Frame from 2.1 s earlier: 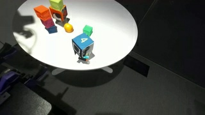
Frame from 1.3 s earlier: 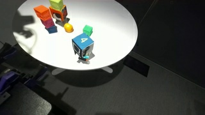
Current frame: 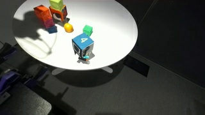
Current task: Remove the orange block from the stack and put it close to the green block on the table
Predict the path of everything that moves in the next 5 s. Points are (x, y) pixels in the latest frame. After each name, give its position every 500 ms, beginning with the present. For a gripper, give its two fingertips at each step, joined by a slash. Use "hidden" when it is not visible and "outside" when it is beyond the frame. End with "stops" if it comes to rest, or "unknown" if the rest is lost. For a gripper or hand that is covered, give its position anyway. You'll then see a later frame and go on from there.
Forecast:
robot gripper: outside outside outside outside outside (39, 4)/(28, 0) (41, 5)/(29, 0) (44, 7)/(31, 0) (45, 9)/(33, 2) (46, 11)/(35, 4) (46, 12)/(37, 7)

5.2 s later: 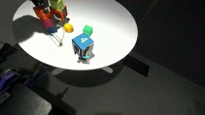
orange block: (42, 12) (42, 11) (46, 12) (50, 14) (54, 16) (59, 15) (64, 14) (69, 15) (74, 17) (77, 21) (77, 23)
robot gripper: (46, 13)/(37, 8) (47, 11)/(38, 6) (50, 13)/(42, 7) (54, 15)/(46, 9) (57, 18)/(50, 12) (62, 17)/(56, 11) (68, 15)/(61, 9) (73, 15)/(67, 10) (78, 18)/(72, 13) (80, 21)/(74, 16) (80, 24)/(75, 19)

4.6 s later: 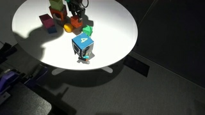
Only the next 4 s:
orange block: (77, 21) (77, 24) (80, 28) stops
robot gripper: (80, 22)/(74, 17) (81, 24)/(75, 19) (83, 24)/(74, 20) (82, 21)/(72, 17) (81, 18)/(70, 14) (76, 14)/(65, 8) (69, 9)/(58, 3) (62, 8)/(51, 2) outside

